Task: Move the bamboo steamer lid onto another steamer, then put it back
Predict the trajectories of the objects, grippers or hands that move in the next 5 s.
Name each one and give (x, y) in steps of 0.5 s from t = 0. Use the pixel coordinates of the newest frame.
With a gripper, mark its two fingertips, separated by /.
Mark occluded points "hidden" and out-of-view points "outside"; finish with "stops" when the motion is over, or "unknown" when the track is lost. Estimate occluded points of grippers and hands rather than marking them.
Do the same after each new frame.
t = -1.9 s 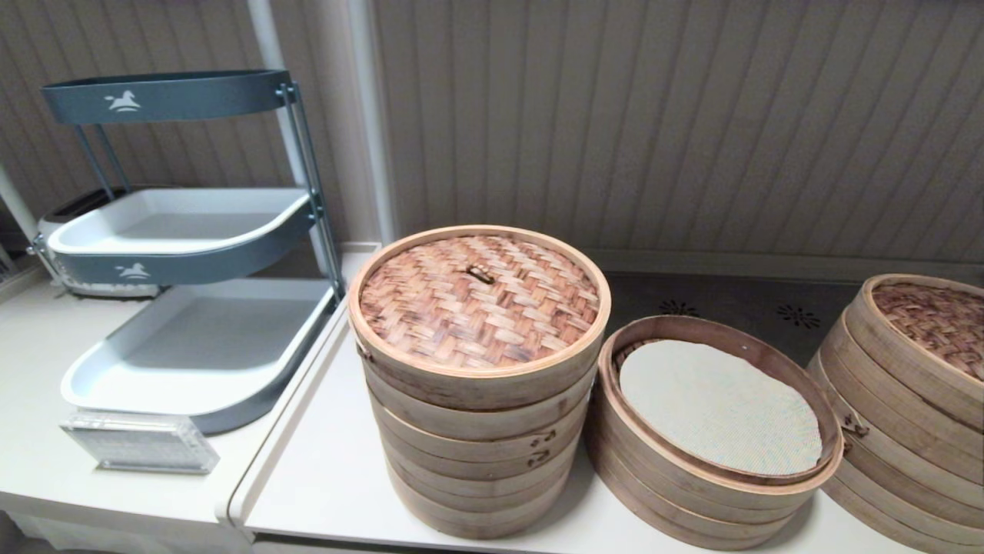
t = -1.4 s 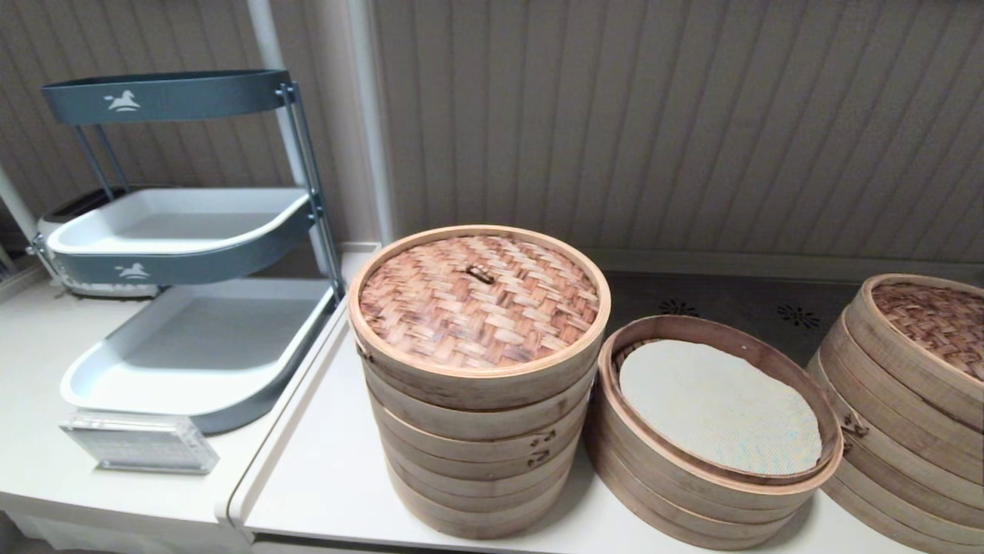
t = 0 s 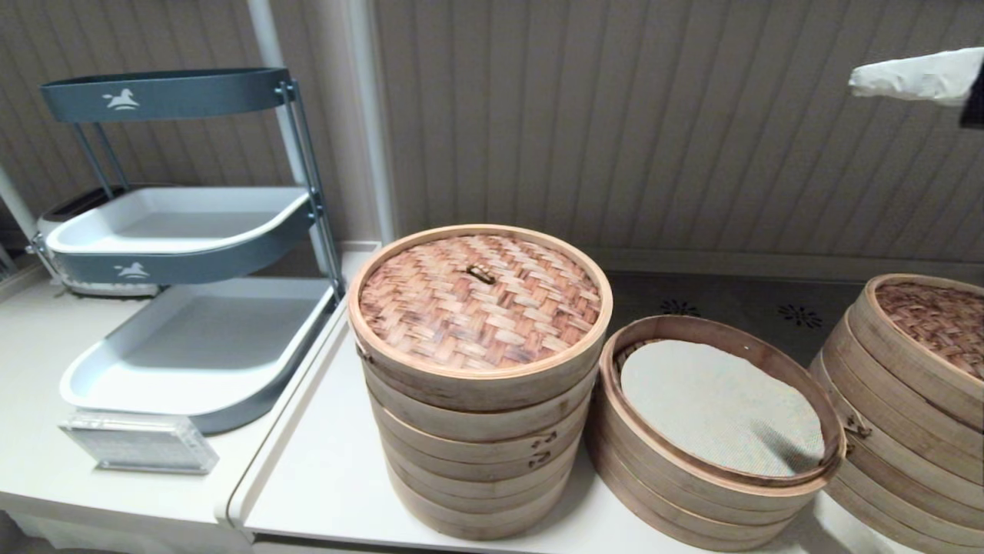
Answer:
woven bamboo steamer lid: (480, 312) (480, 312) (480, 312) (480, 312) (480, 312) (480, 312) (480, 312) (485, 310) (495, 306) (503, 306) (510, 300)
robot's right gripper: (854, 96)/(857, 96) (661, 115)/(663, 114) (542, 177)/(544, 176) (487, 221)/(521, 205) (474, 268)/(526, 238) (463, 265)/(523, 230) (459, 278)/(520, 243) (474, 276)/(509, 255) (492, 275)/(496, 273) (495, 270)/(499, 267) (501, 254)/(506, 251)

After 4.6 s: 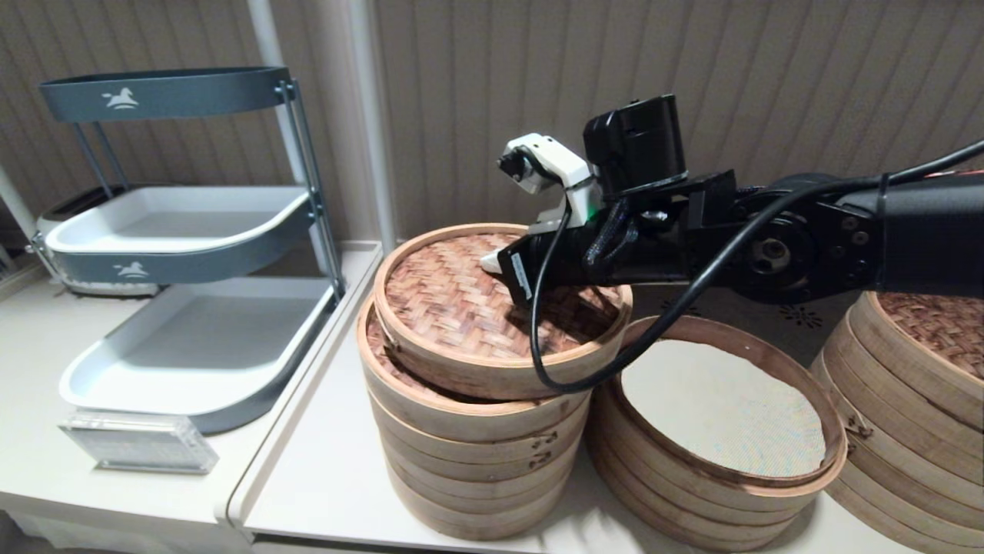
woven bamboo steamer lid: (504, 306) (512, 299) (550, 285) (635, 280) (726, 295) (777, 318) (791, 337) (781, 349) (772, 360) (763, 371) (754, 382)
robot's right gripper: (496, 266)/(500, 264) (503, 251)/(507, 249) (538, 237)/(542, 234) (615, 229)/(619, 227) (697, 241)/(702, 239) (752, 258)/(757, 257) (768, 281)/(773, 279) (763, 304)/(768, 302) (752, 317)/(757, 316) (741, 325)/(745, 323) (734, 336)/(739, 334)

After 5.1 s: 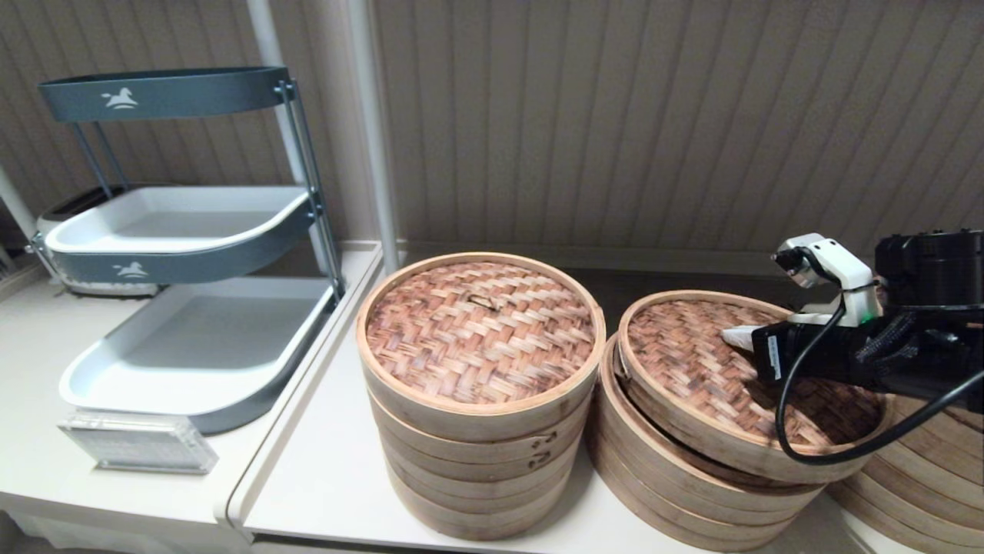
woven bamboo steamer lid: (753, 383) (745, 391) (732, 389) stops
robot's right gripper: (733, 339)/(738, 337) (728, 354)/(732, 352) (712, 349)/(716, 347) (711, 344)/(716, 343) (716, 343)/(720, 341) (717, 357)/(721, 356) (714, 355)/(719, 353) (699, 351)/(739, 338) (724, 332)/(767, 320) (809, 329)/(812, 328) (929, 404)/(933, 403)

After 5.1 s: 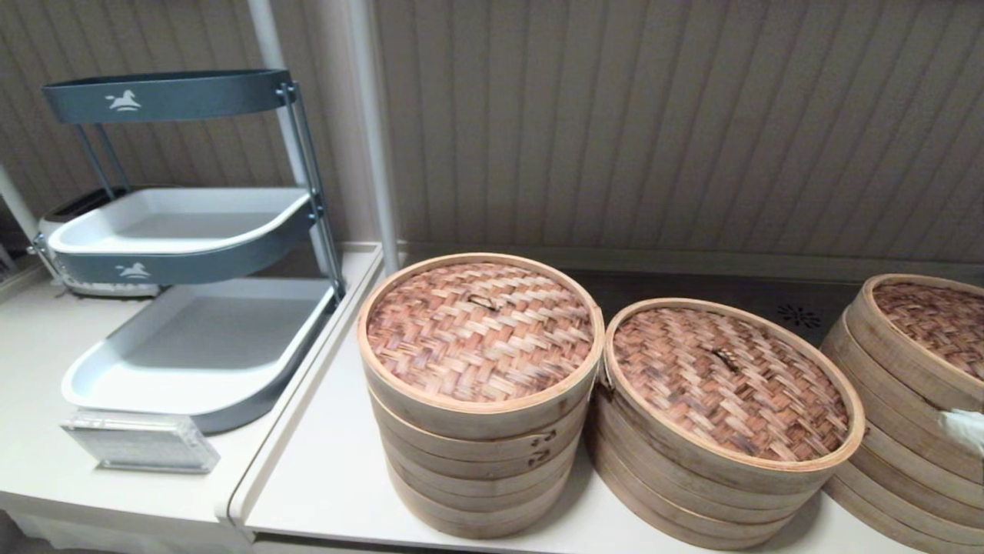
robot's right gripper: (950, 429)/(954, 428) outside outside outside outside outside outside outside outside outside outside

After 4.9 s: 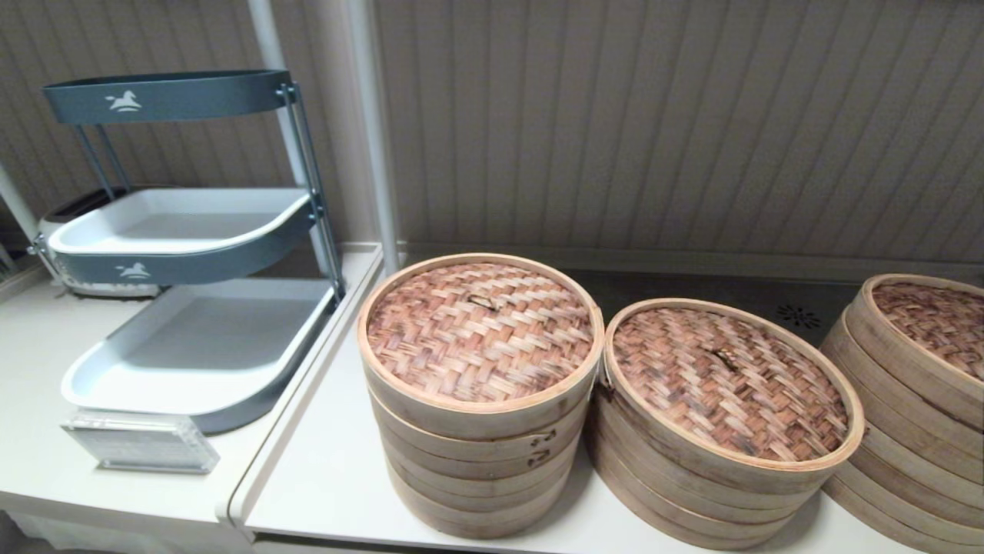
robot's right gripper: outside outside outside (972, 311)/(976, 311) (829, 306)/(832, 305) (754, 332)/(795, 324) (722, 360)/(784, 346) (709, 364)/(779, 346) (701, 370)/(774, 352) (701, 366)/(765, 351) (731, 363)/(735, 362)

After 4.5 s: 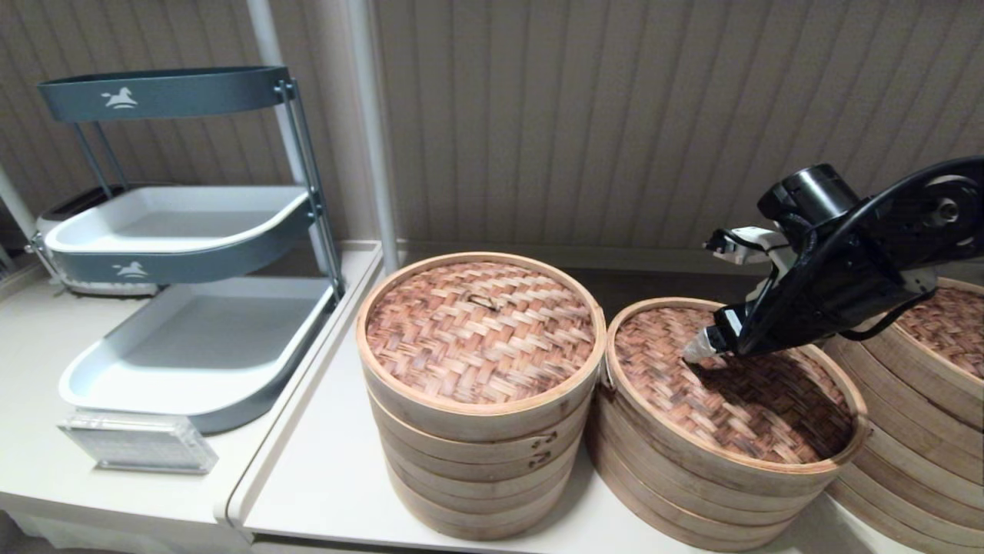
robot's right gripper: (699, 367)/(767, 350) (730, 362)/(735, 361) (725, 359)/(728, 358) (727, 339)/(730, 339) (730, 312)/(733, 311) (726, 335)/(745, 330) (711, 357)/(764, 344) (705, 364)/(771, 348) (702, 369)/(774, 351) (701, 369)/(774, 351) (720, 365)/(759, 356)

